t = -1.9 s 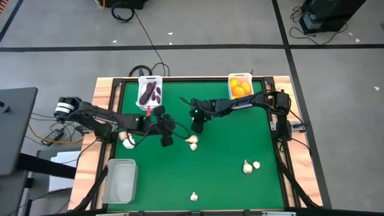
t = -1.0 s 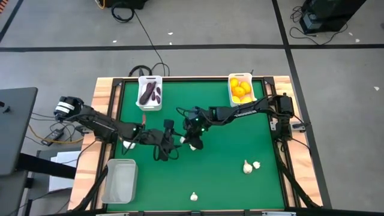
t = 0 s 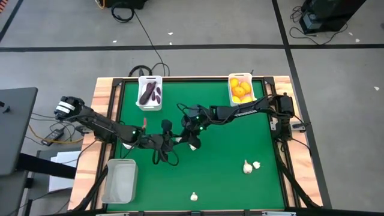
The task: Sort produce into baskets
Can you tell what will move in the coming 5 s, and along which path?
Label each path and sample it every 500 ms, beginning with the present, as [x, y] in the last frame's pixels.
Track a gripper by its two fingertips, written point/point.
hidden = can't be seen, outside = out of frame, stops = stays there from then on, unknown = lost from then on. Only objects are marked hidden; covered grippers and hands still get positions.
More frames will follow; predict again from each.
small garlic bulb: [178, 139] hidden hidden hidden hidden hidden hidden hidden [132, 166] stops
large white garlic bulb: [129, 143] hidden [129, 143] [129, 143] [129, 143] [129, 143] [129, 143] hidden [121, 151] stops
robot's left gripper: [181, 136]/[181, 141] [148, 141]/[149, 146] [128, 165]/[129, 170] [127, 166]/[128, 171] [130, 165]/[132, 171] [129, 164]/[132, 172] [129, 145]/[133, 153] [126, 136]/[131, 143] [128, 136]/[133, 142] [130, 136]/[135, 142] [152, 132]/[155, 139]
robot's right gripper: [180, 143]/[179, 140] [181, 138]/[182, 131] [182, 144]/[183, 136] [180, 141]/[181, 133] [166, 134]/[168, 126] [156, 140]/[157, 130] [151, 143]/[152, 133] [153, 144]/[155, 134] [154, 145]/[155, 135] [155, 145]/[156, 135] [181, 137]/[181, 127]

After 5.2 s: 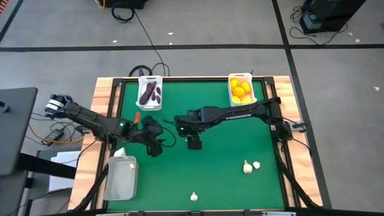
small garlic bulb: [256, 165] [256, 165] [256, 165] hidden hidden hidden [230, 150] [212, 148] [205, 148] stops
robot's left gripper: [164, 132]/[166, 140] [187, 136]/[188, 145] [201, 145]/[200, 154] [202, 147]/[201, 156] [201, 147]/[200, 156] [201, 147]/[200, 156] [202, 145]/[202, 154] [204, 148]/[203, 157] [205, 148]/[204, 156] stops
robot's right gripper: [189, 138]/[188, 129] [215, 149]/[216, 140] [242, 163]/[244, 154] [254, 166]/[257, 157] [255, 169]/[259, 161] [256, 167]/[258, 161] [238, 155]/[240, 152] [208, 153]/[209, 149] [202, 151]/[203, 147] stops

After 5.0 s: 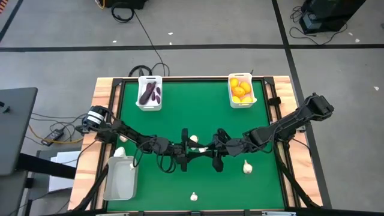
small garlic bulb: [202, 149] [202, 145] [180, 142] [156, 142] hidden hidden hidden hidden hidden hidden hidden
robot's left gripper: [204, 148]/[204, 154] [203, 142]/[204, 149] [182, 137]/[183, 144] [146, 148]/[146, 153] [128, 168]/[130, 173] [127, 170]/[130, 175] [122, 170]/[125, 175] [123, 168]/[126, 173] [126, 171]/[131, 178] [116, 169]/[121, 176] [134, 163]/[137, 171]
robot's right gripper: [201, 153]/[202, 148] [205, 149]/[207, 142] [223, 146]/[227, 139] [229, 145]/[232, 137] [232, 143]/[234, 136] [233, 143]/[235, 136] [238, 153]/[239, 147] [248, 168]/[249, 162] [247, 166]/[247, 160] [251, 173]/[251, 167] [249, 174]/[250, 165]

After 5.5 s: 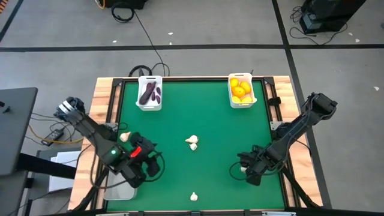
large cream garlic bulb: [245, 168] [233, 162] [217, 163] [215, 164] [213, 163] [210, 162] [207, 161] [207, 152] [210, 146] stops
robot's left gripper: [158, 144]/[162, 152] [167, 142]/[173, 149] [190, 155]/[194, 163] [191, 155]/[195, 166] [193, 152]/[198, 163] [195, 152]/[199, 163] [197, 155]/[201, 166] [204, 148]/[209, 157] [206, 142]/[212, 151] [207, 141]/[213, 151] [211, 141]/[215, 149]
robot's right gripper: [248, 173]/[249, 164] [237, 166]/[238, 160] [221, 161]/[221, 160] [222, 171]/[220, 162] [219, 168]/[217, 155] [214, 170]/[213, 159] [206, 164]/[206, 159] [205, 155]/[205, 147] [207, 150]/[208, 143] stops

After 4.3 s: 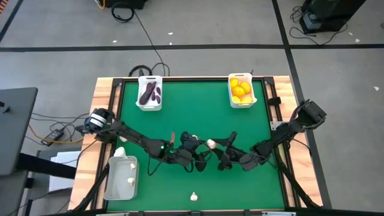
large cream garlic bulb: [211, 144] [211, 145] [205, 146] [183, 147] hidden hidden hidden [124, 179] stops
robot's left gripper: [205, 141]/[211, 150] [210, 141]/[215, 151] [210, 144]/[213, 150] [187, 140]/[190, 146] [152, 150]/[156, 156] [129, 166]/[133, 173] [119, 162]/[126, 171] [124, 140]/[131, 149] [122, 131]/[128, 140] [122, 129]/[128, 137] [121, 132]/[125, 141]
robot's right gripper: [209, 146]/[211, 139] [209, 149]/[210, 142] [207, 152]/[209, 145] [208, 153]/[210, 145] [206, 154]/[207, 147] [203, 160]/[203, 153] [198, 155]/[198, 148] [194, 149]/[195, 142] [195, 150]/[195, 143] [193, 148]/[194, 141] [192, 146]/[192, 139]

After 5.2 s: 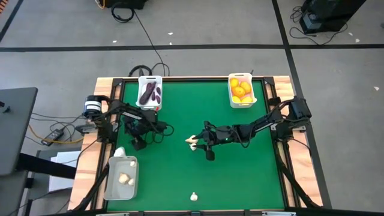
large white garlic bulb: [120, 152] [120, 152] [120, 153] [119, 153] [120, 153] [129, 153] [137, 152] [145, 155] [146, 158] stops
robot's left gripper: [126, 134]/[129, 143] [132, 135]/[135, 142] [124, 140]/[127, 148] [124, 147]/[127, 156] [118, 148]/[120, 155] [125, 150]/[126, 152] [146, 137]/[147, 139] [143, 142]/[150, 153] [146, 153]/[154, 165] [143, 154]/[150, 164] [147, 155]/[151, 162]

